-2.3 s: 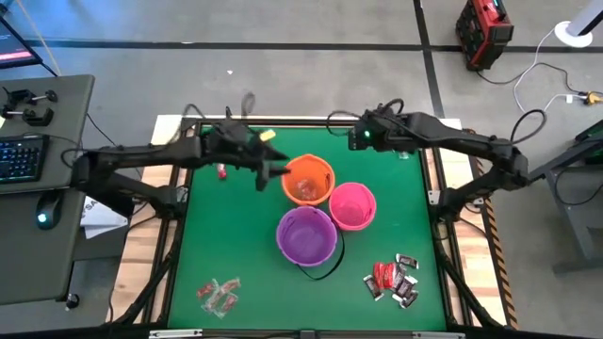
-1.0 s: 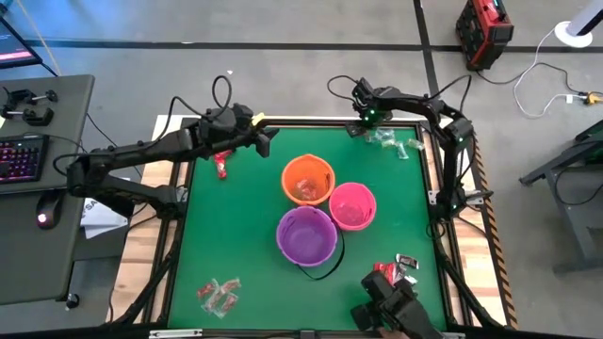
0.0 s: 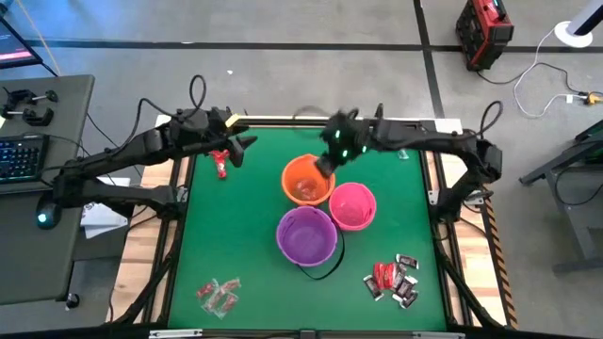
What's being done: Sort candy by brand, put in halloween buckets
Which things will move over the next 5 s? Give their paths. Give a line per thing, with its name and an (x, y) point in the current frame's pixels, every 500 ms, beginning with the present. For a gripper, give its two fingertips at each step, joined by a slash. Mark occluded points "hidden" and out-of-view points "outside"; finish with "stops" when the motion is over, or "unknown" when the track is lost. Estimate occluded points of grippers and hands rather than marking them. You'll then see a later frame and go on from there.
clear-wrapped green candy: (321, 173) (307, 187) (306, 188) (306, 188) (306, 188) (306, 188) (306, 188) hidden (306, 188) stops
clear-wrapped red candy: (230, 284) (230, 284) (230, 284) (230, 284) hidden hidden hidden hidden (308, 190) stops
robot's left gripper: (249, 128)/(256, 137) (251, 142)/(256, 151) (254, 209)/(258, 216) (237, 276)/(243, 285) (230, 277)/(237, 288) (250, 254)/(251, 255) (301, 171)/(302, 172) (313, 174)/(317, 184) (268, 169)/(274, 182) (253, 176)/(259, 187) (258, 166)/(265, 174)
robot's right gripper: (318, 165)/(319, 165) (312, 174)/(322, 168) (359, 178)/(369, 167) (366, 172)/(376, 160) (366, 171)/(376, 158) (366, 171)/(376, 158) (365, 168)/(377, 157) (365, 165)/(377, 155) (374, 150)/(388, 145) (388, 150)/(402, 151) (394, 152)/(407, 149)

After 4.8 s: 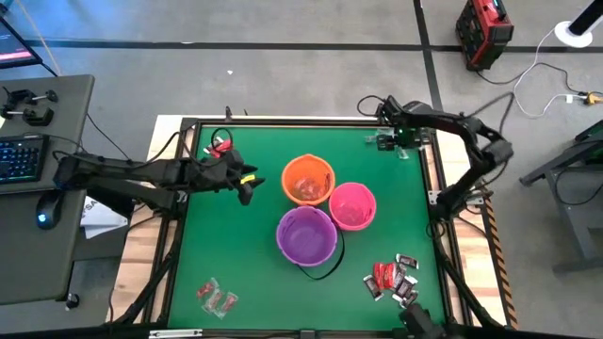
clear-wrapped green candy: (401, 151) (401, 151) (380, 154) (306, 182) stops
robot's left gripper: (257, 169)/(264, 179) (257, 163)/(265, 171) (244, 164)/(249, 173) (247, 176)/(250, 187) (252, 195)/(253, 205) (215, 282)/(221, 292) (208, 274)/(217, 282) (206, 274)/(214, 282) (207, 280)/(214, 286) (215, 277)/(215, 278) (235, 250)/(235, 250)
robot's right gripper: (393, 149)/(407, 148) (398, 151)/(402, 150) (373, 151)/(373, 151) (309, 179)/(309, 178) (308, 182)/(316, 175) (330, 191)/(337, 181) (332, 188)/(339, 177) (335, 187)/(342, 176) stops

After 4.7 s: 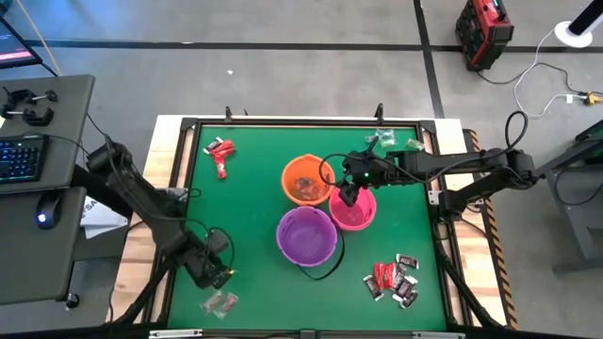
clear-wrapped green candy: (415, 144) (415, 144) (415, 144) hidden (415, 144) (415, 144) (415, 144) (415, 144) (392, 140) (369, 136) (347, 139)
robot's left gripper: (218, 268)/(218, 268) (250, 229)/(250, 229) (291, 170)/(291, 170) (309, 174)/(311, 180) (293, 132)/(300, 141) (284, 120)/(293, 128) (286, 123)/(294, 132) (286, 125)/(294, 133) (286, 125)/(294, 133) (266, 107)/(273, 116) (254, 112)/(262, 121)
robot's right gripper: (336, 185)/(344, 174) (335, 184)/(343, 173) (323, 160)/(332, 152) (329, 138)/(339, 133) (390, 118)/(402, 121) (393, 134)/(404, 134) (406, 139)/(415, 134) (411, 144)/(419, 137) (413, 146)/(418, 142) (409, 133)/(409, 132) (338, 141)/(338, 141)

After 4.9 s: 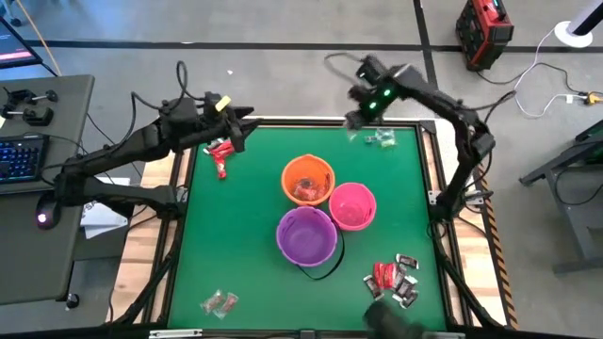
clear-wrapped green candy: (351, 133) (329, 164) (314, 184) stops
clear-wrapped red candy: (226, 304) (226, 304) (226, 304) (226, 304) (226, 304) (226, 304) hidden hidden hidden hidden (309, 187)
robot's left gripper: (254, 109)/(262, 119) (254, 119)/(261, 129) (257, 155)/(263, 164) (246, 270)/(255, 280) (228, 293)/(240, 302) (227, 292)/(239, 301) (230, 296)/(234, 299) (263, 219)/(263, 220) (315, 162)/(316, 164) (306, 177)/(311, 188) (289, 186)/(295, 196)
robot's right gripper: (350, 130)/(350, 130) (318, 166)/(319, 165) (328, 182)/(332, 170) (353, 179)/(356, 165) (354, 186)/(356, 170) (355, 190)/(356, 174) (354, 189)/(354, 174) (353, 184)/(354, 168) (351, 173)/(357, 159) (349, 168)/(360, 159) (374, 174)/(389, 171)

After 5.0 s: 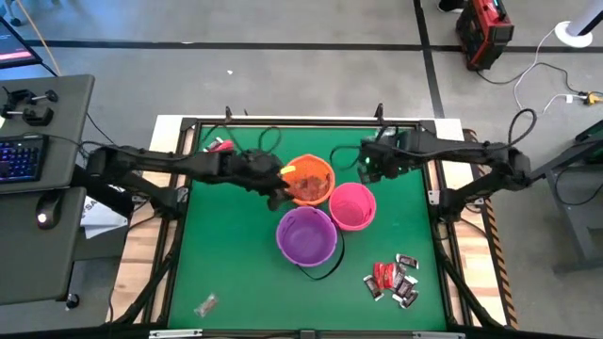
clear-wrapped green candy: hidden (388, 142) (388, 142) hidden hidden hidden (310, 186) stops
robot's left gripper: (289, 186)/(295, 196) (283, 158)/(289, 164) (281, 155)/(289, 161) (280, 160)/(287, 167) (259, 147)/(264, 155) (259, 177)/(261, 187) (232, 230)/(238, 242) (206, 283)/(217, 293) (205, 292)/(217, 302) (220, 300)/(221, 300) (268, 203)/(268, 203)
robot's right gripper: (374, 174)/(389, 171) (387, 137)/(398, 142) (382, 141)/(392, 147) (388, 143)/(389, 143) (333, 160)/(333, 160) (311, 181)/(316, 178) (327, 173)/(334, 163) (356, 188)/(363, 177) (357, 195)/(364, 183) (358, 195)/(364, 183) (354, 181)/(361, 171)

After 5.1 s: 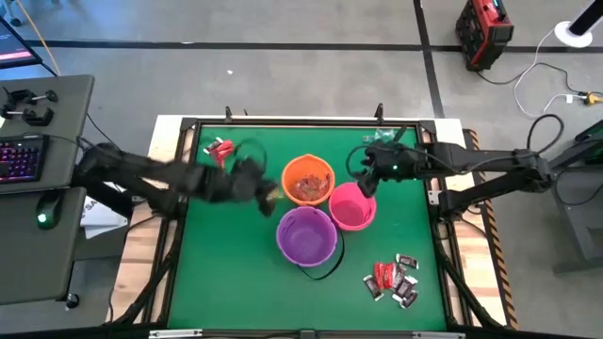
clear-wrapped green candy: (370, 139) hidden hidden (370, 139) (363, 145) (343, 160) (324, 176) (311, 185) stops
robot's left gripper: (277, 184)/(277, 184) (304, 180)/(308, 186) (294, 149)/(299, 159) (287, 140)/(294, 146) (287, 139)/(296, 146) (258, 115)/(269, 123) (256, 115)/(266, 123) (255, 123)/(264, 132) stops
robot's right gripper: (353, 174)/(361, 164) (349, 157)/(359, 152) (369, 138)/(381, 139) (371, 136)/(382, 136) (375, 138)/(378, 139) (362, 128)/(362, 128) (314, 164)/(314, 164) (311, 176)/(317, 169) (360, 118)/(373, 115) (380, 125)/(392, 126) (384, 131)/(394, 131)

